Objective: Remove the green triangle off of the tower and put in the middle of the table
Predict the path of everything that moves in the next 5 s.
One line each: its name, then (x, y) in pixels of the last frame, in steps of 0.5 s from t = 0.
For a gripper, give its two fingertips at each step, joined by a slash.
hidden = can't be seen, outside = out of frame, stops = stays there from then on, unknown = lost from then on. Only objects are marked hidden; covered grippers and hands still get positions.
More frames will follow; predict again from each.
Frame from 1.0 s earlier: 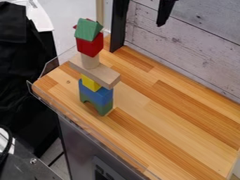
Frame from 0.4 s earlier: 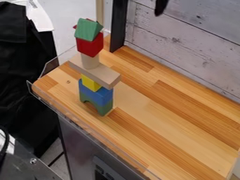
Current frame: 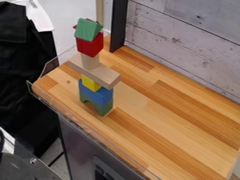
green triangular block: (88, 29) (88, 29) (88, 29) (88, 29) (88, 29) (87, 29) (103, 15) (133, 24) (153, 53) (173, 82) (185, 102)
black robot gripper: outside (77, 4)/(116, 6) (74, 11)/(111, 14) (70, 20)/(105, 22) (72, 29)/(101, 32) (73, 30)/(97, 32) (89, 13)/(114, 17) (119, 21)/(143, 27) (141, 50)/(163, 57) (162, 79)/(182, 88) (174, 94)/(195, 104)

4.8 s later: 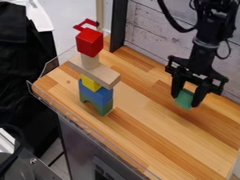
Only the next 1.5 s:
green triangular block: (185, 100) (184, 105) (182, 111) (180, 115)
black robot gripper: (175, 97)/(194, 106) (172, 90)/(196, 100) (170, 83)/(198, 94) (168, 78)/(200, 89)

